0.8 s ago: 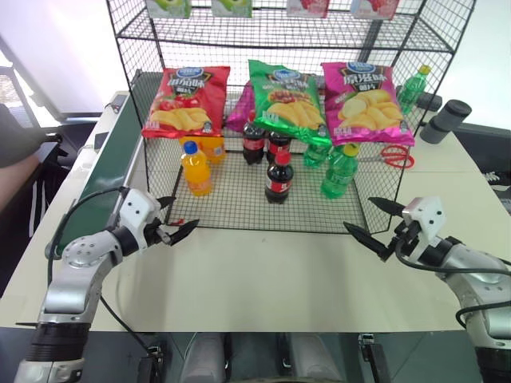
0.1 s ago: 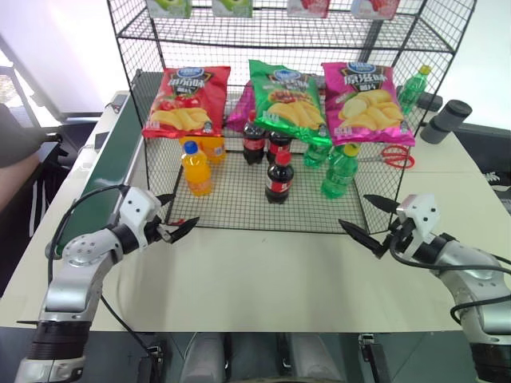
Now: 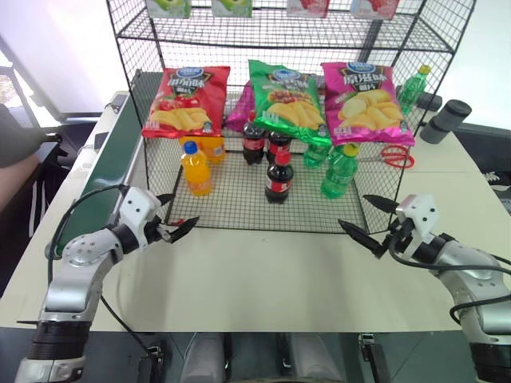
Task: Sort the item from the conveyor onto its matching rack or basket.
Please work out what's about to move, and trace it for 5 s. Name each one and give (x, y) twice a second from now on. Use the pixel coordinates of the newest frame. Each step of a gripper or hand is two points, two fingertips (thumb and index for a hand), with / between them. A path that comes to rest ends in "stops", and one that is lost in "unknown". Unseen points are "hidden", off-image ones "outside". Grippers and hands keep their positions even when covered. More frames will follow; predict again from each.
cola bottle with red cap: (279, 179) (279, 179) (279, 179) (279, 179) (254, 200) (116, 132) (91, 67) (128, 64) (125, 73) (117, 89) (108, 105)
left gripper: (176, 194)/(200, 216) (176, 193)/(201, 215) (177, 193)/(201, 215) (176, 197)/(200, 219) (176, 196)/(200, 219) (175, 195)/(200, 217) (143, 178)/(173, 192) (100, 176)/(137, 180) (65, 191)/(107, 188) stops
right gripper: (363, 195)/(337, 219) (360, 194)/(335, 218) (359, 194)/(334, 219) (355, 194)/(330, 219) (352, 193)/(328, 217) (350, 191)/(325, 214) (344, 188)/(319, 213) (328, 190)/(305, 216) (308, 195)/(287, 222) (301, 194)/(280, 222) (296, 194)/(275, 222)
human hand: outside outside (200, 192)/(216, 185) (254, 172)/(281, 179) (241, 181)/(266, 178) (96, 100)/(118, 98) (72, 36)/(92, 36) (87, 48)/(102, 39) (46, 70)/(58, 53) outside outside

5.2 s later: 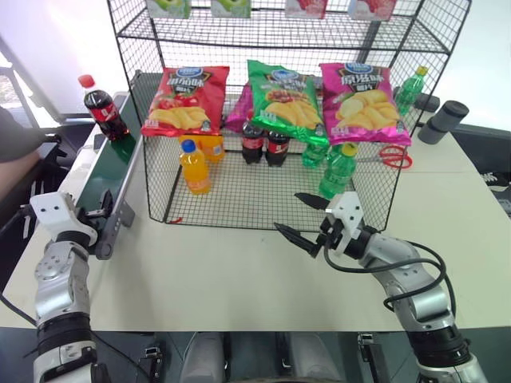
cola bottle with red cap: (105, 111) (94, 128) (81, 150) (64, 179) (107, 189) (164, 195) (238, 201) (259, 212) (267, 207) (271, 191) (269, 176)
left gripper: (68, 194)/(109, 189) (68, 194)/(108, 189) (66, 194)/(107, 189) (61, 192)/(99, 187) (105, 196)/(140, 199) (161, 201)/(193, 215) (232, 206)/(253, 231) (263, 214)/(278, 240) (254, 199)/(273, 233) (230, 199)/(248, 227) (214, 199)/(236, 223)
right gripper: (294, 194)/(273, 223) (274, 197)/(255, 231) (270, 199)/(252, 233) (266, 203)/(248, 237) (264, 201)/(247, 235) (261, 198)/(247, 233) (255, 187)/(241, 223) (259, 188)/(242, 216) (268, 183)/(250, 208) (273, 173)/(254, 190) (274, 165)/(254, 173)

